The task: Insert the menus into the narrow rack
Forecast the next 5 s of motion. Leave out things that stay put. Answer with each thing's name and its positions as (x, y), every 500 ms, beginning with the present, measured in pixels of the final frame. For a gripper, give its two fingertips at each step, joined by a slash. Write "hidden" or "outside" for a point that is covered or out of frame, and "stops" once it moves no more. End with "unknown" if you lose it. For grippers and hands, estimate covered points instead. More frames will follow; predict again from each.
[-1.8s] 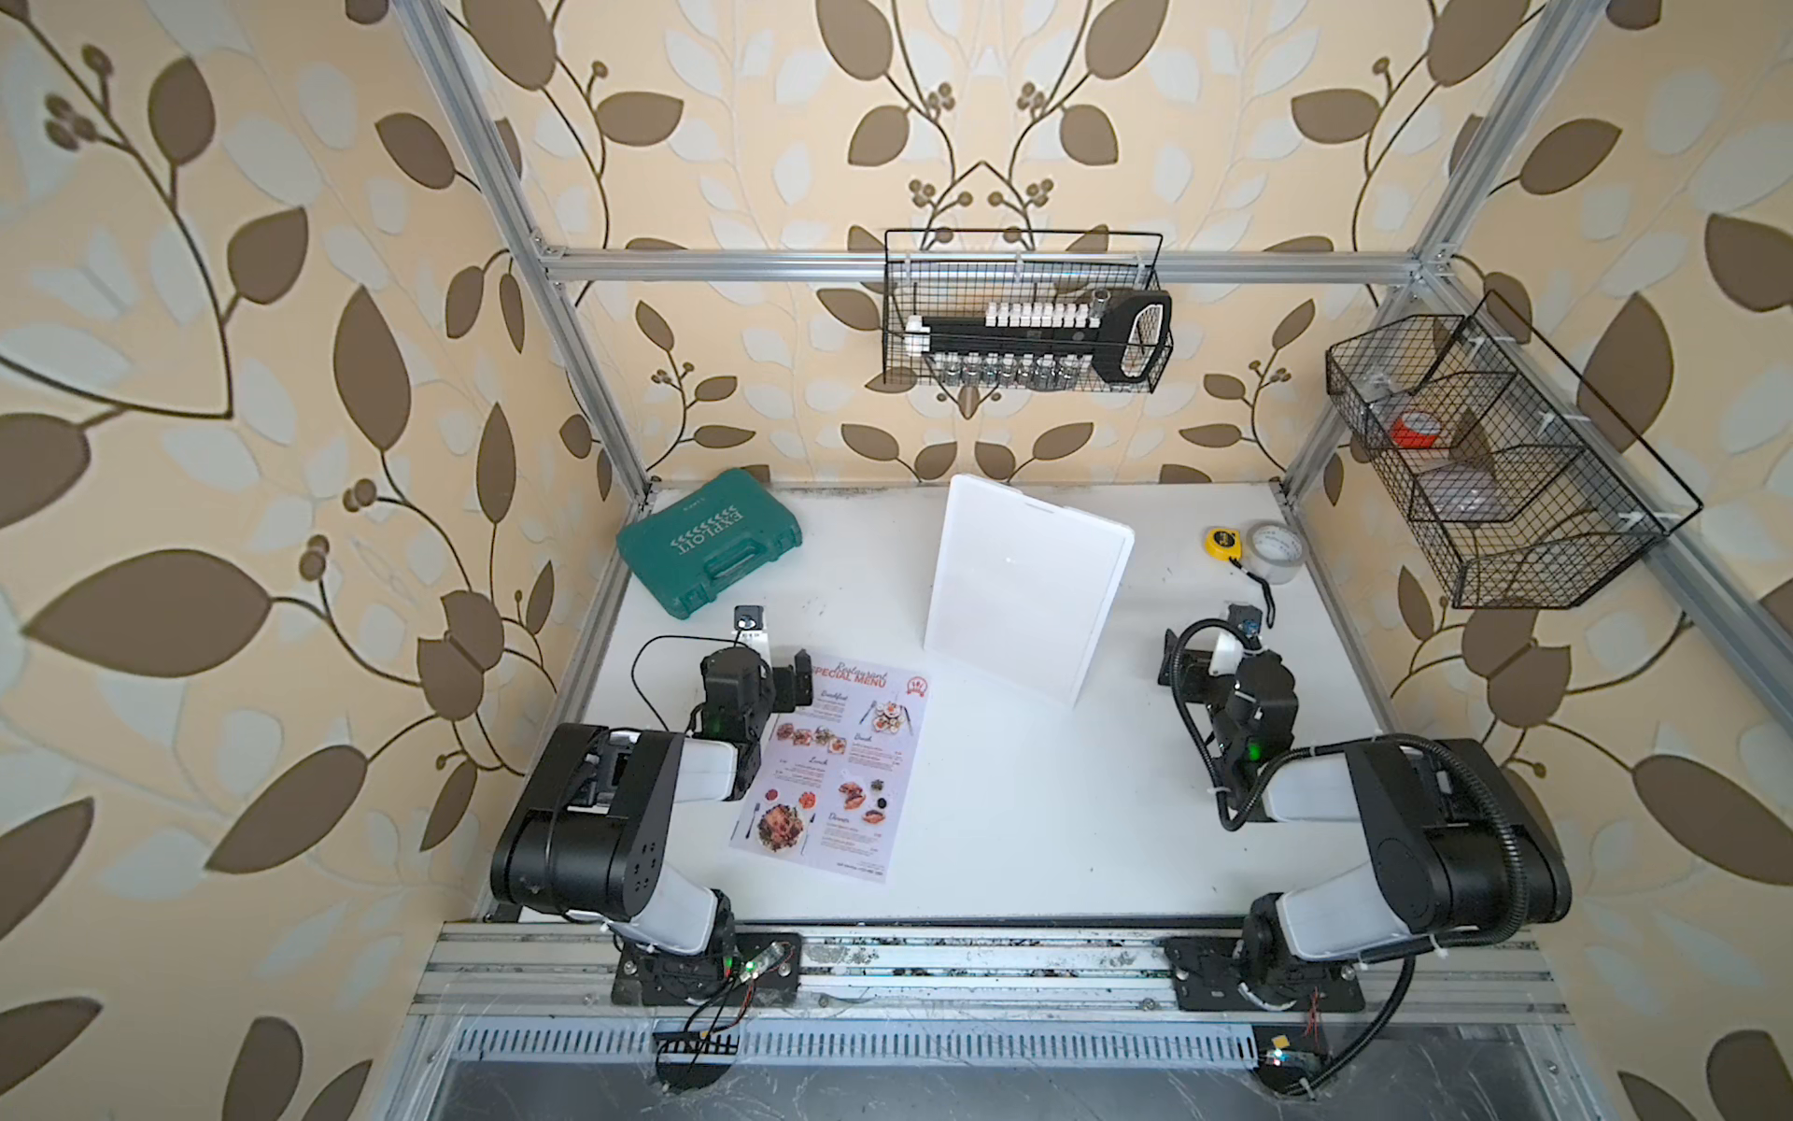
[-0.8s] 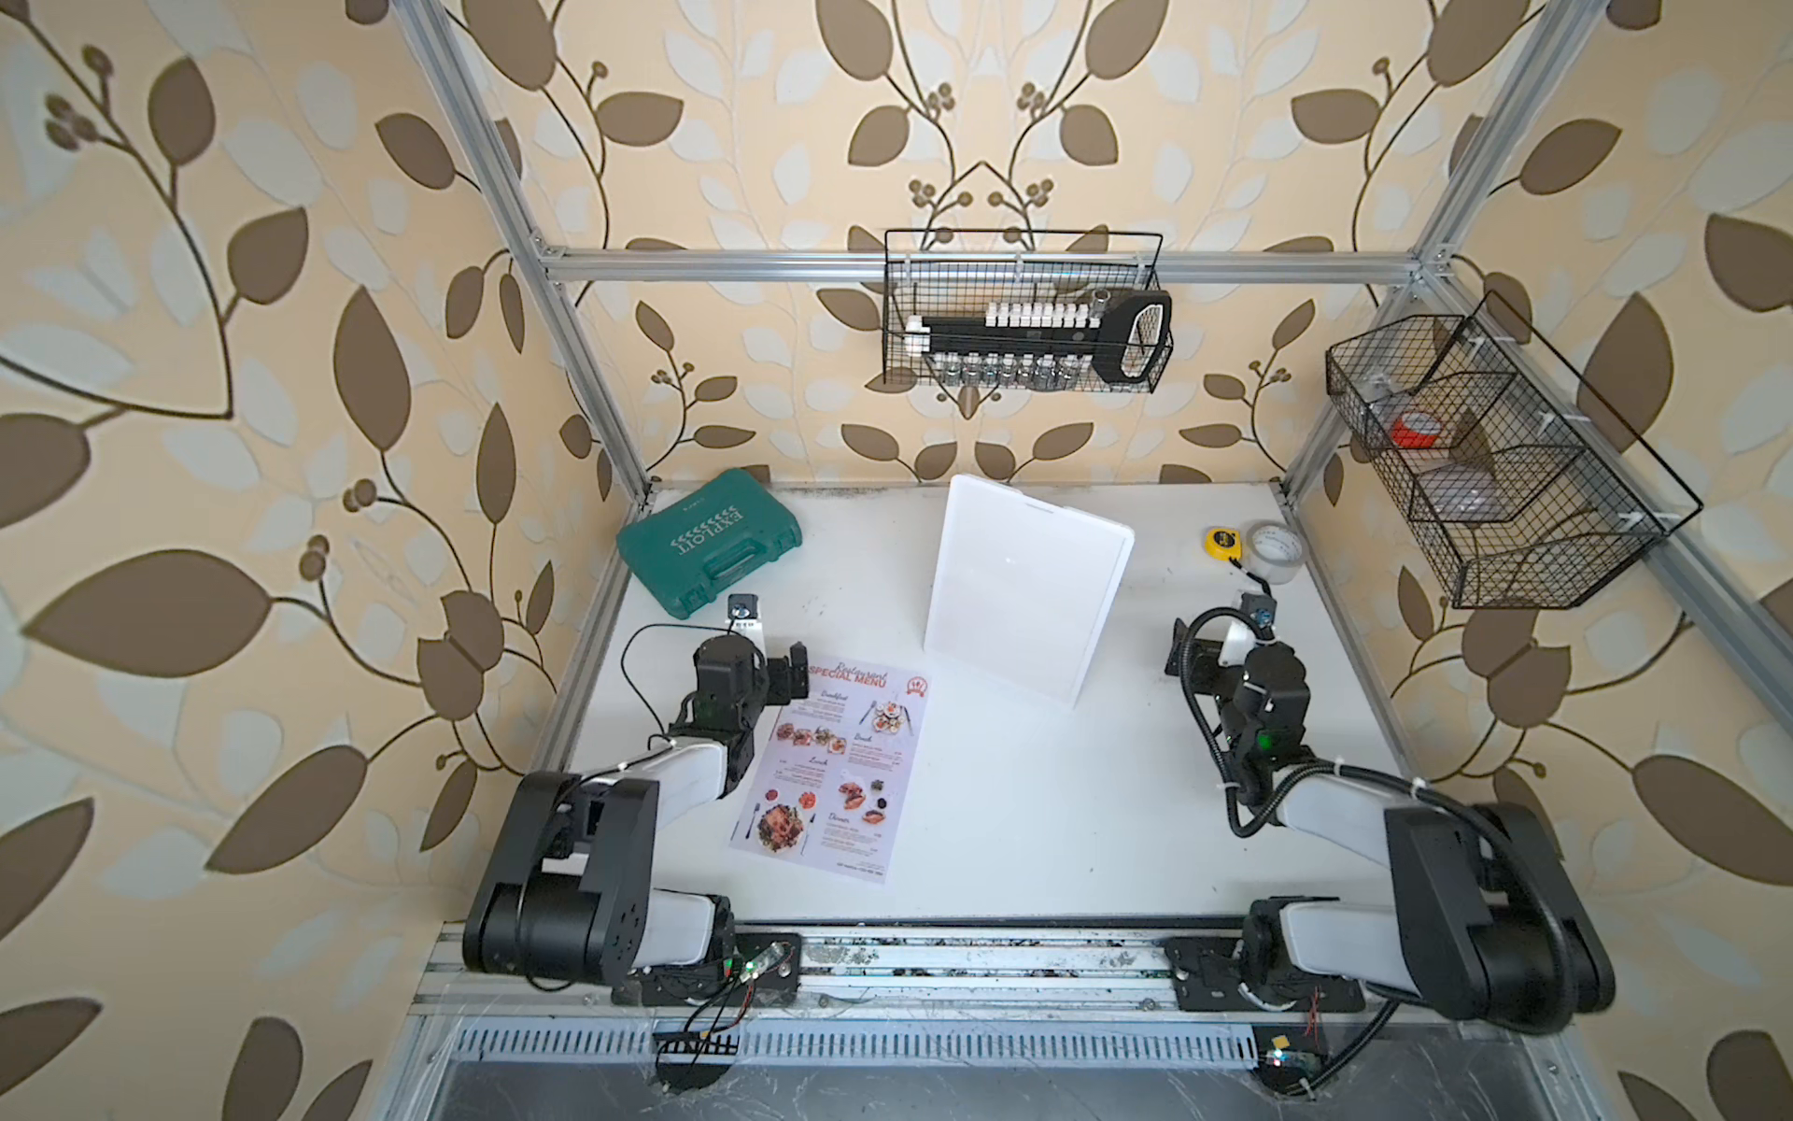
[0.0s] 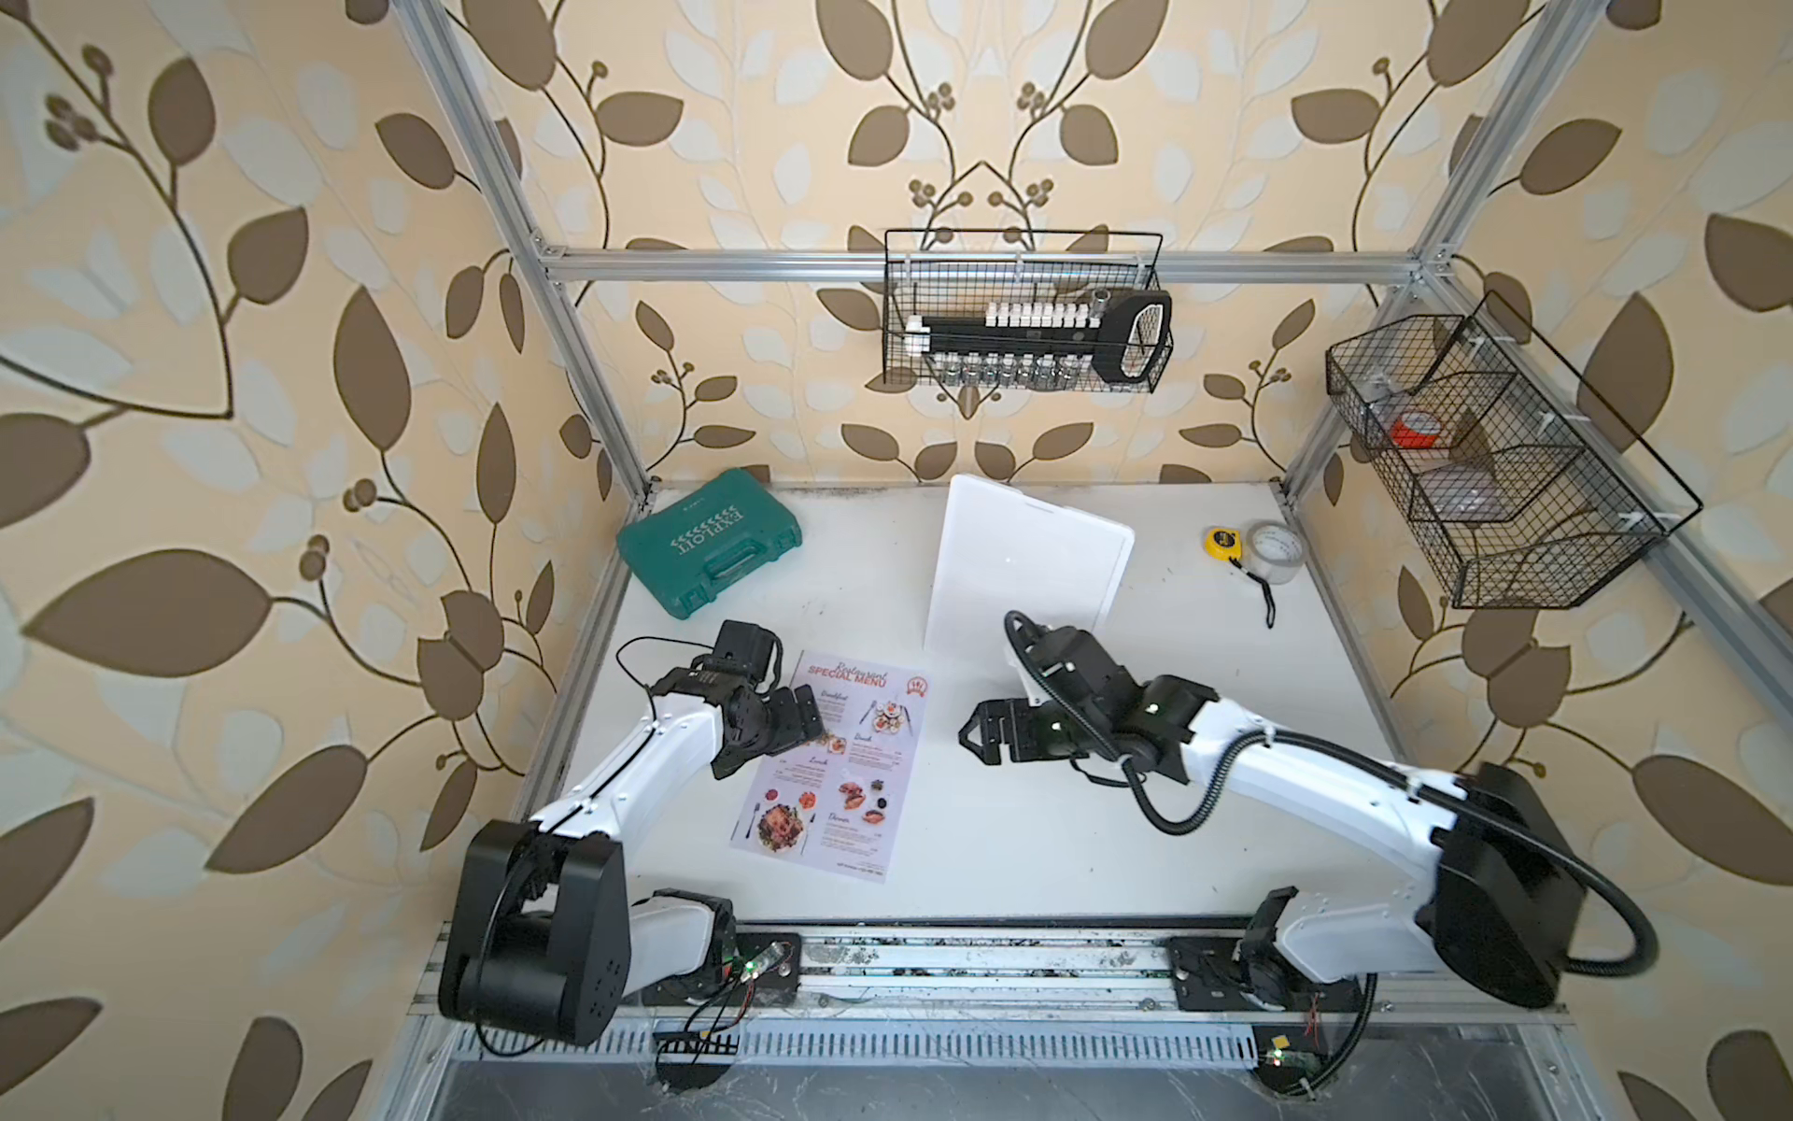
printed food menu: (832, 765) (838, 765) (853, 762) (855, 749) (866, 741) (872, 740) (870, 740) (869, 740) (917, 690) (997, 607) (1095, 525)
robot's left gripper: (748, 755)/(814, 727) (771, 784)/(831, 746) (795, 787)/(850, 744) (806, 788)/(860, 744) (809, 787)/(862, 743) (810, 787)/(864, 743) (810, 788)/(864, 746) (810, 788)/(865, 745) (808, 788)/(864, 748) (766, 669)/(835, 644) (870, 511)/(929, 503)
robot's right gripper: (964, 736)/(1026, 733) (894, 761)/(956, 766) (876, 755)/(933, 773) (867, 736)/(906, 762) (862, 703)/(880, 722) (889, 725)/(927, 743) (903, 706)/(954, 714) (901, 740)/(925, 745) (903, 760)/(904, 761) (925, 669)/(926, 669) (1144, 487)/(1145, 487)

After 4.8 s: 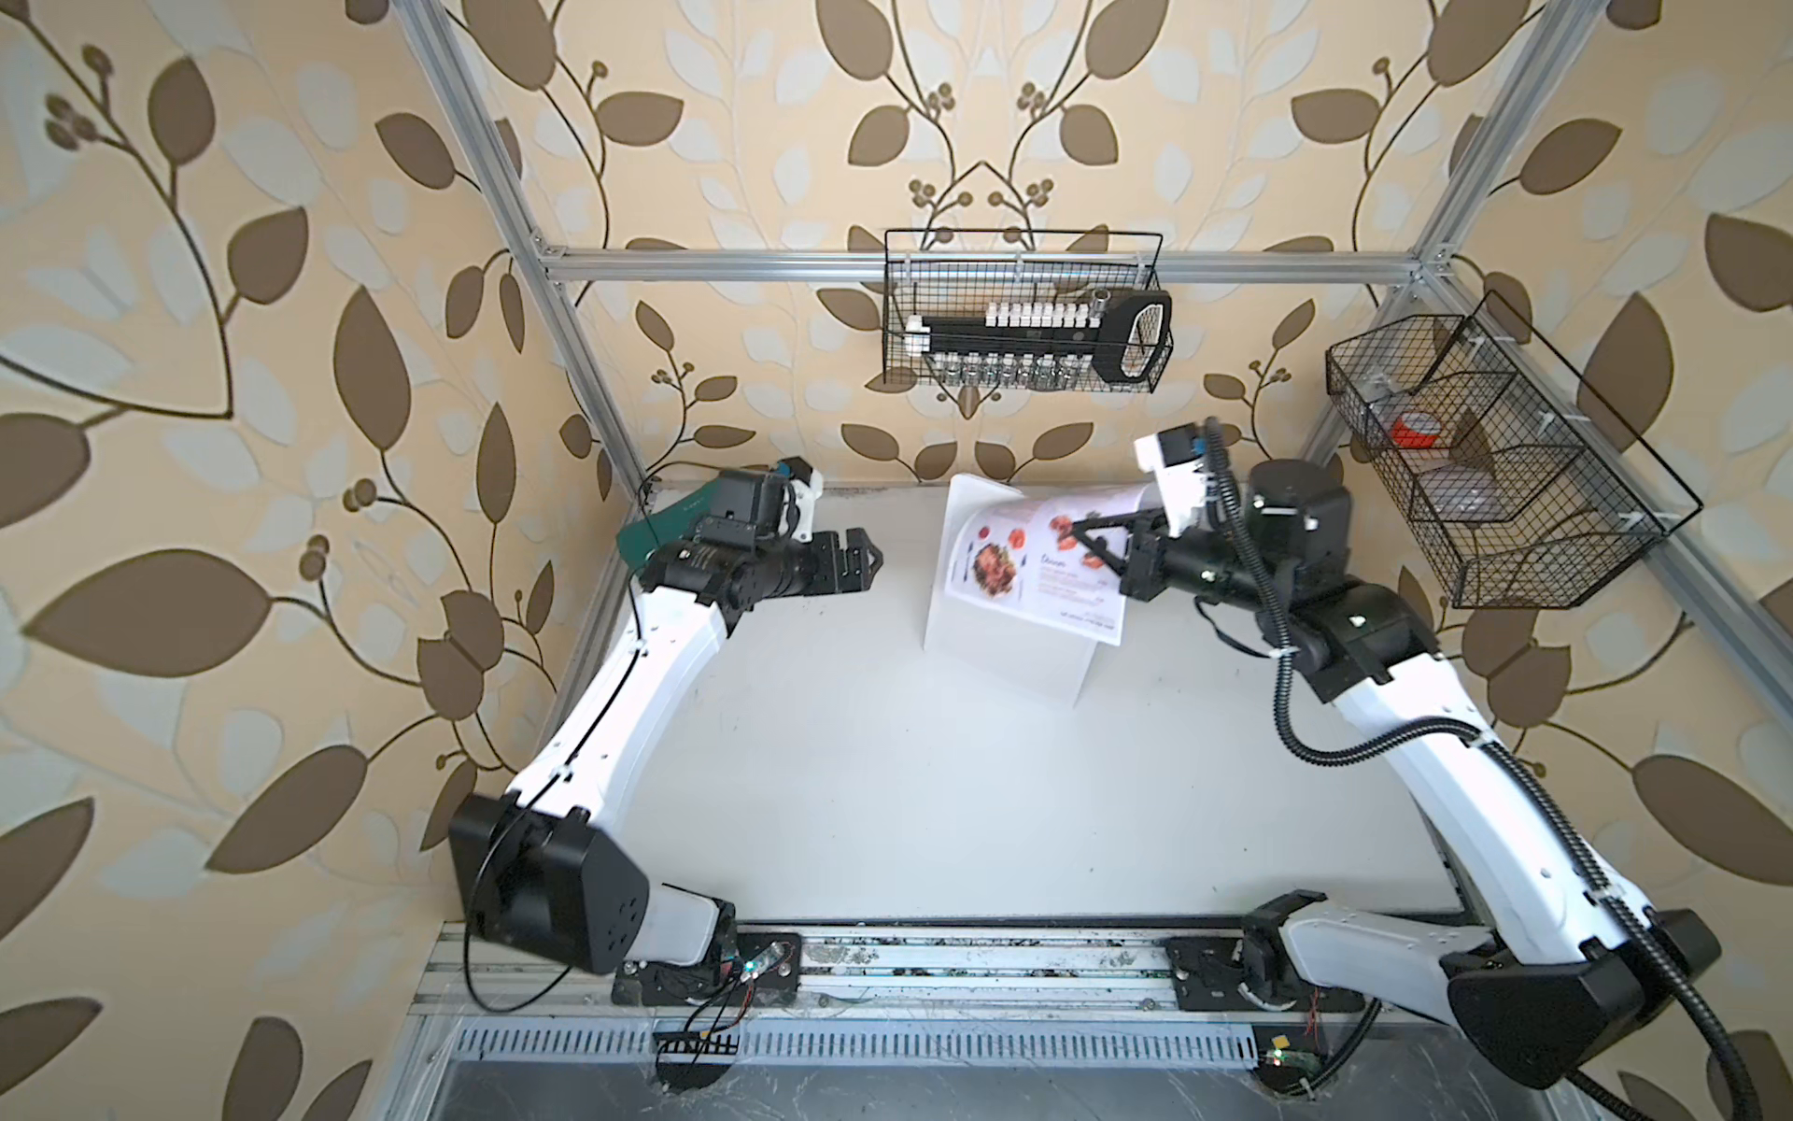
printed food menu: (1045, 558) (1171, 476) (1222, 479) (1208, 490) (1191, 478) (1149, 426) (1108, 402) (1073, 419) (1053, 428) (1044, 427) (1036, 425)
white narrow rack: (1028, 586) (1028, 586) (1025, 591) (1036, 615) (1042, 631) stops
robot's left gripper: (815, 567)/(880, 560) (932, 476)/(990, 459) (958, 493)/(997, 473) (974, 521)/(1005, 507) (956, 520)/(1005, 512) (944, 468)/(988, 470) (967, 413)/(991, 418) (981, 417)/(987, 417) (973, 430)/(974, 430) (962, 431)/(962, 431) (956, 423)/(956, 423)
robot's right gripper: (1073, 530)/(1074, 529) (1197, 464)/(1198, 464) (1236, 463)/(1238, 462) (1225, 472)/(1227, 472) (1230, 490)/(1232, 490) (1194, 421)/(1196, 421) (1135, 395)/(1136, 394) (1112, 408)/(1112, 407) (1097, 430)/(1097, 428) (1089, 472)/(1089, 467) (1065, 486)/(1065, 486)

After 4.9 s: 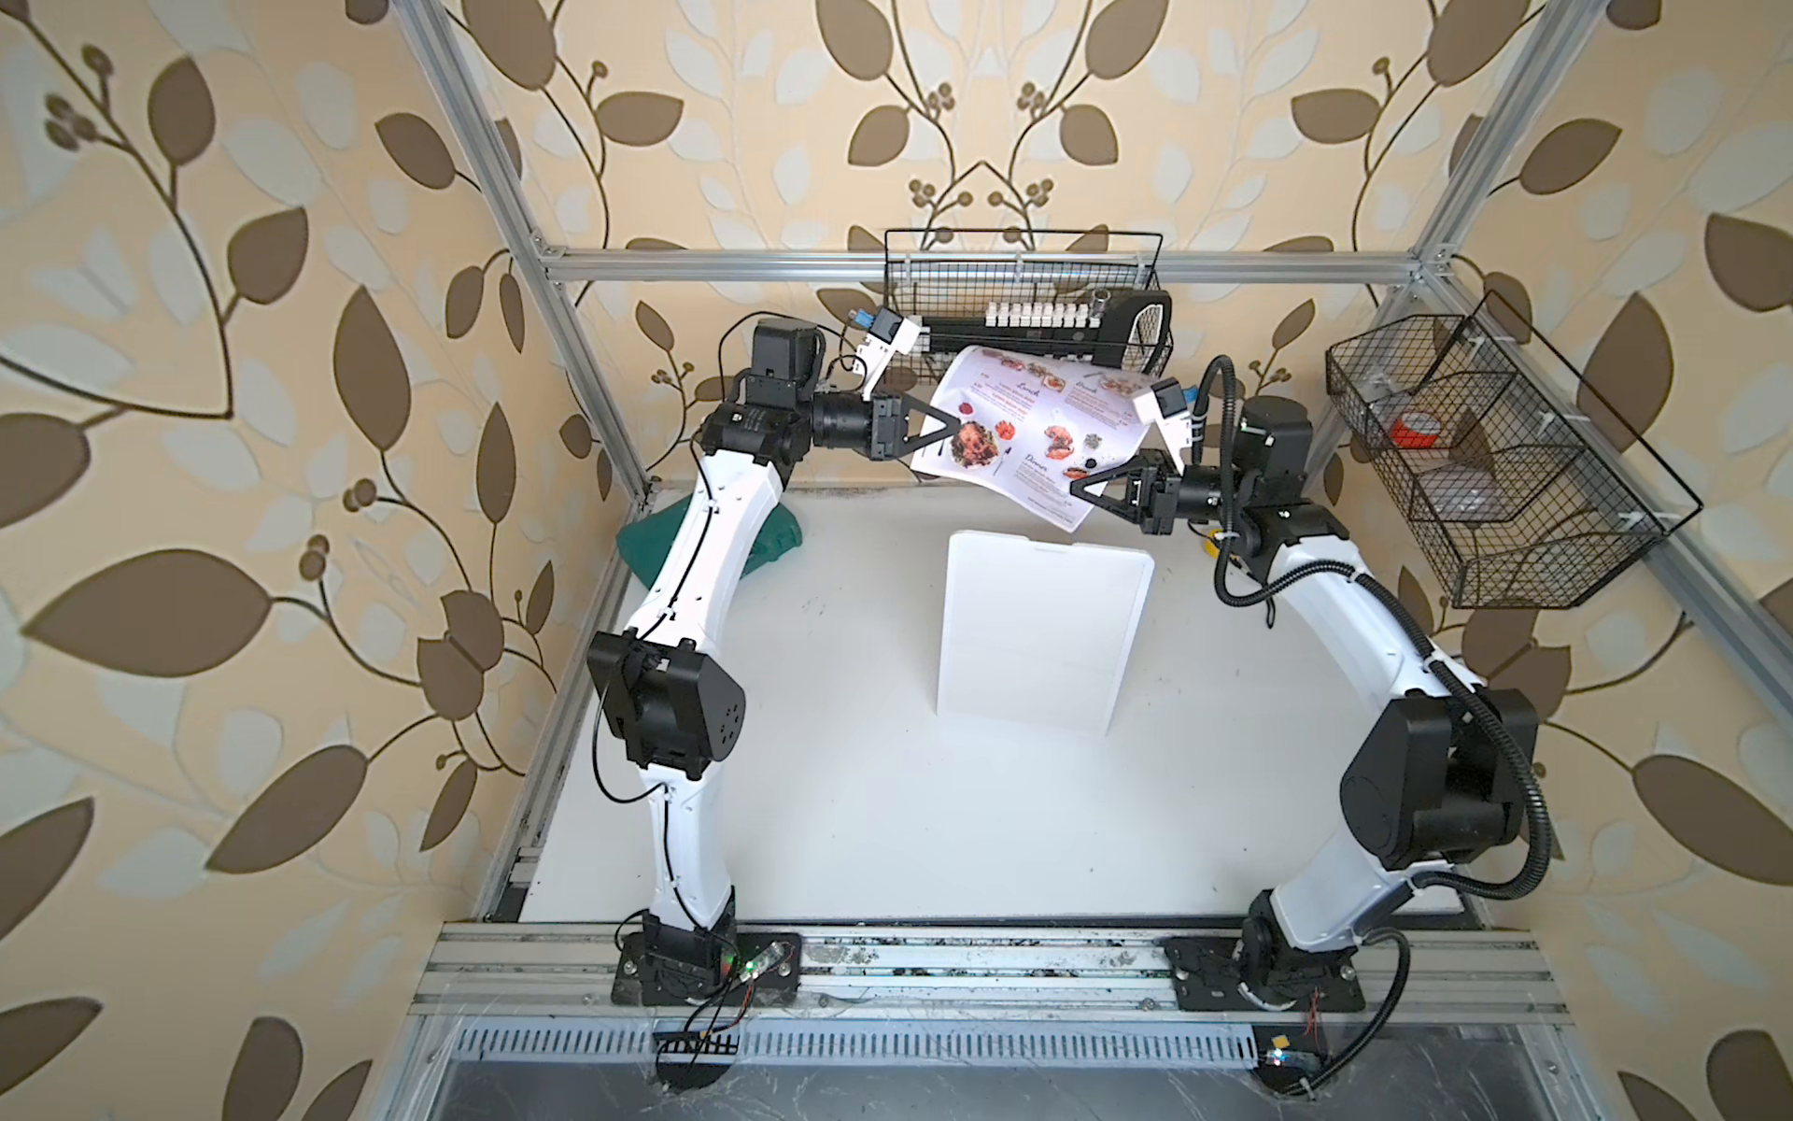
printed food menu: (1037, 426) (1035, 421) (1034, 416) (1029, 417) (1026, 420) (1025, 420) (1031, 406) (1034, 412) (1022, 414) (1011, 437) (997, 447)
robot's right gripper: (1072, 485)/(1072, 484) (1069, 475)/(1069, 474) (1065, 485)/(1065, 485) (1056, 491)/(1056, 492) (1046, 498)/(1047, 501) (1048, 511)/(1049, 513) (1066, 501)/(1066, 502) (1076, 489)/(1075, 489) (1066, 490)/(1065, 490) stops

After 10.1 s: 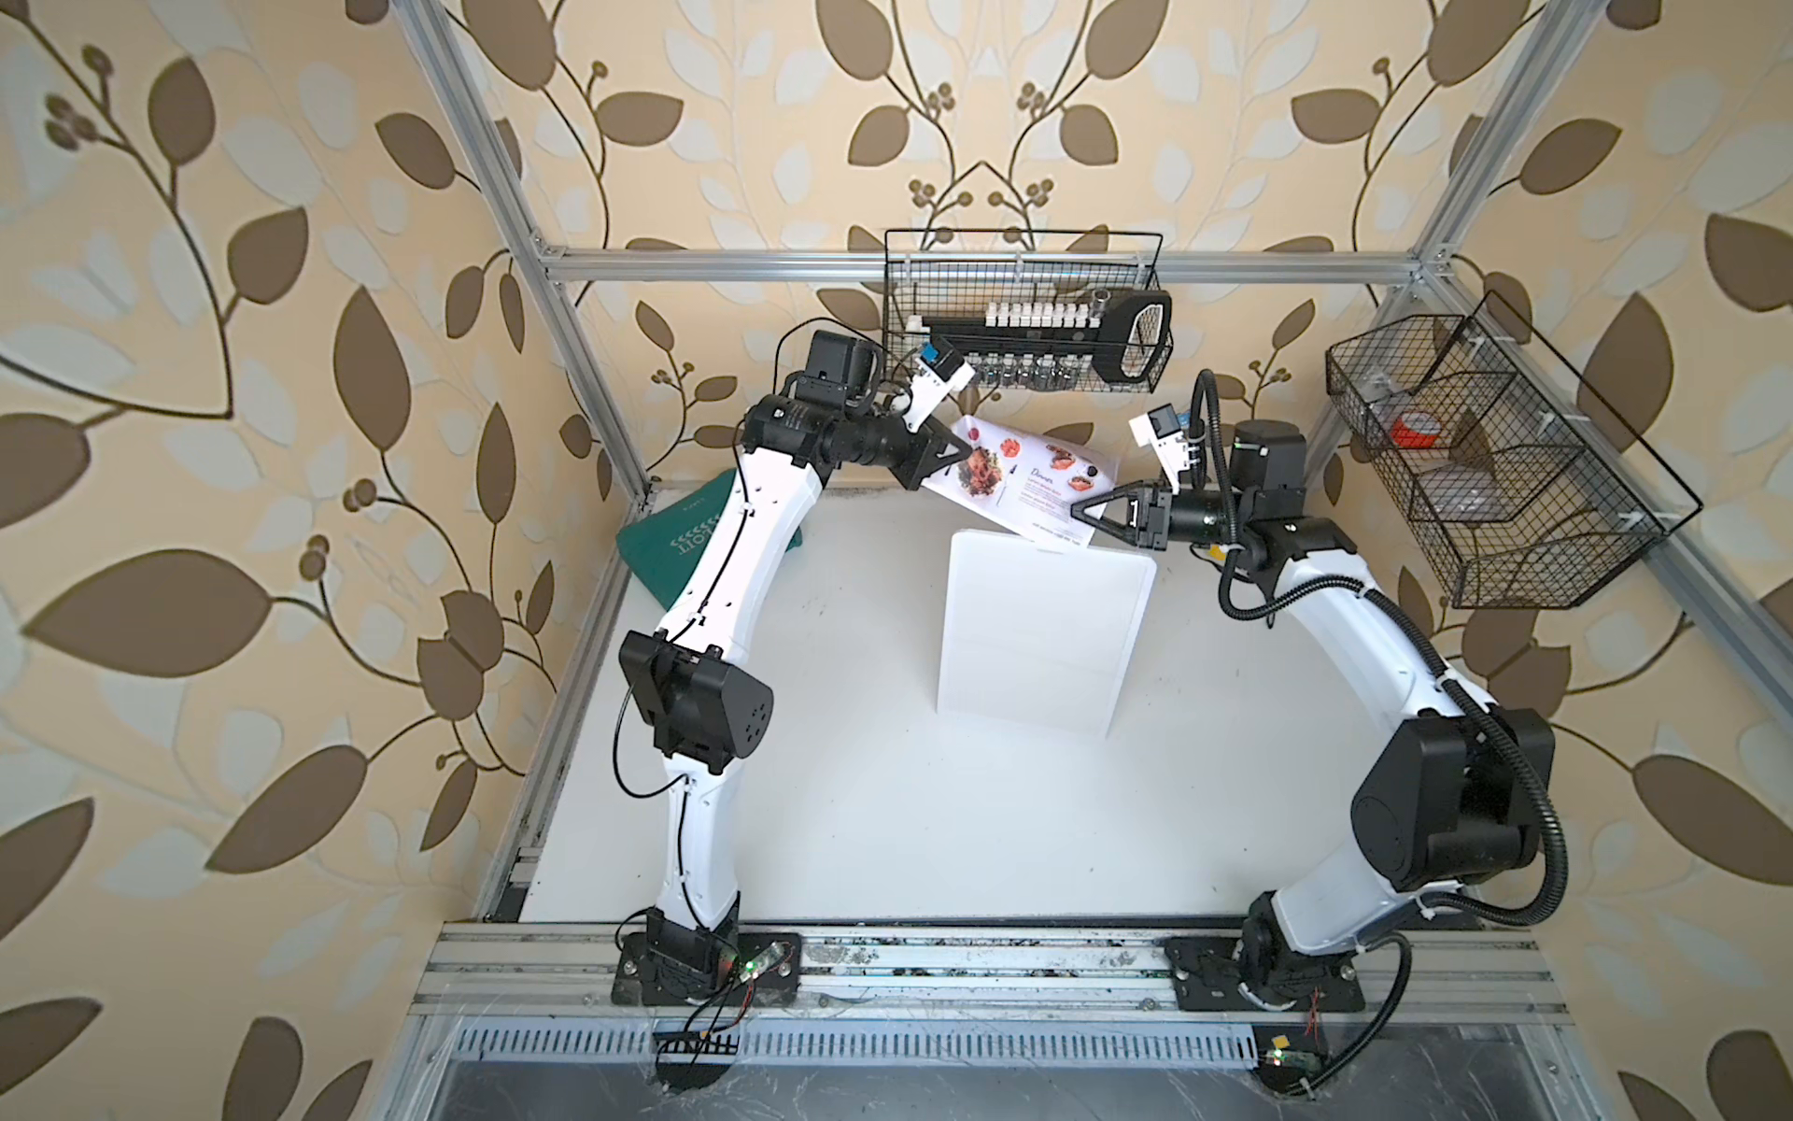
printed food menu: (1023, 471) (1025, 465) (1027, 465) (1028, 461) (1030, 463) (1031, 465) (1033, 477) (1039, 479) (1047, 477) (1062, 483) (1076, 501)
robot's left gripper: (969, 451)/(970, 452) (968, 446)/(969, 447) (971, 450)/(972, 450) (972, 445)/(972, 445) (970, 450)/(970, 450) (969, 446)/(970, 447) (974, 470)/(974, 471) (973, 466)/(974, 467) (969, 466)/(975, 473) (958, 456)/(981, 481) (958, 451)/(989, 484)
robot's right gripper: (1072, 509)/(1074, 506) (1072, 503)/(1072, 503) (1072, 515)/(1072, 515) (1072, 519)/(1072, 518) (1075, 518)/(1075, 517) (1077, 518)/(1077, 517) (1080, 511)/(1080, 509) (1087, 504)/(1087, 504) (1090, 513)/(1090, 512) (1101, 518)/(1101, 517) (1116, 525)/(1116, 524)

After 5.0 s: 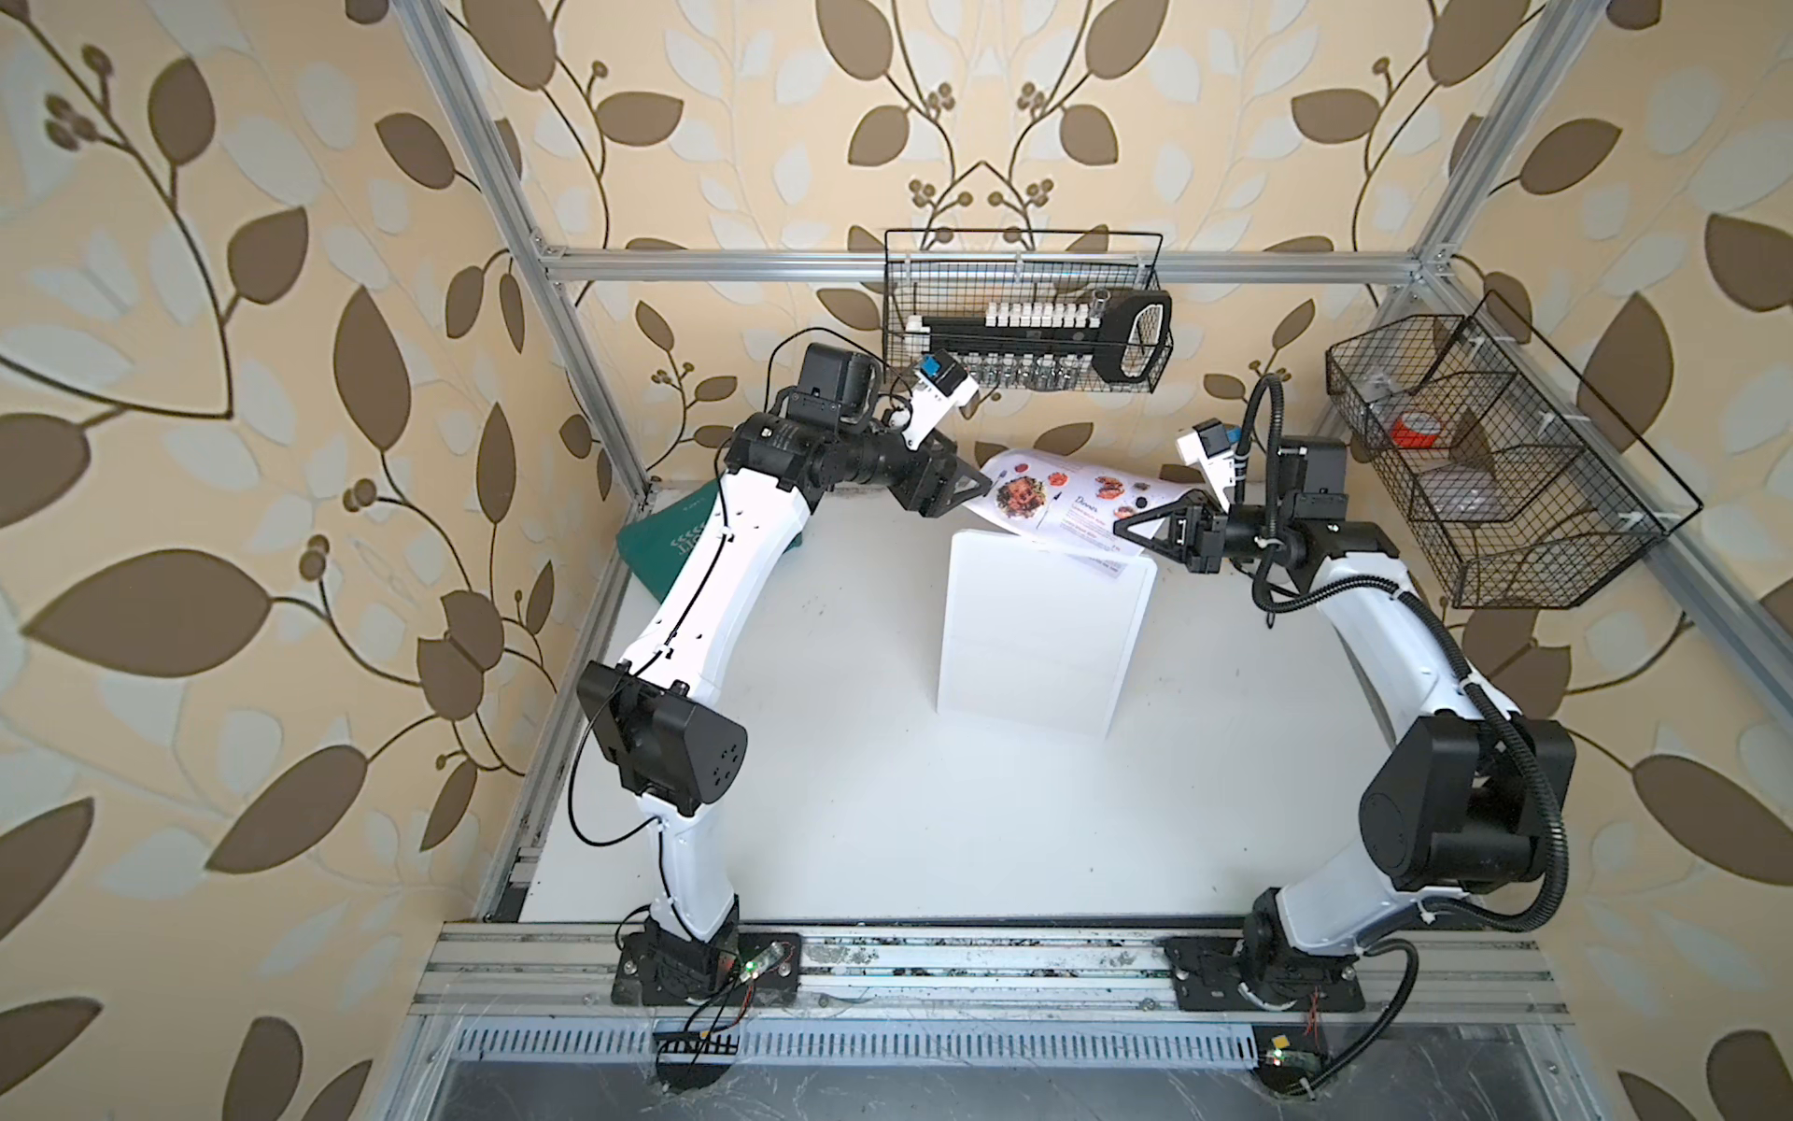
robot's left gripper: (957, 452)/(988, 485) (966, 462)/(999, 495) (965, 464)/(998, 497) (962, 464)/(995, 469) (994, 475)/(1010, 458) (978, 495)/(1000, 472) (1001, 486)/(1011, 470) (1006, 464)/(1007, 462) (1004, 470)/(1005, 470) stops

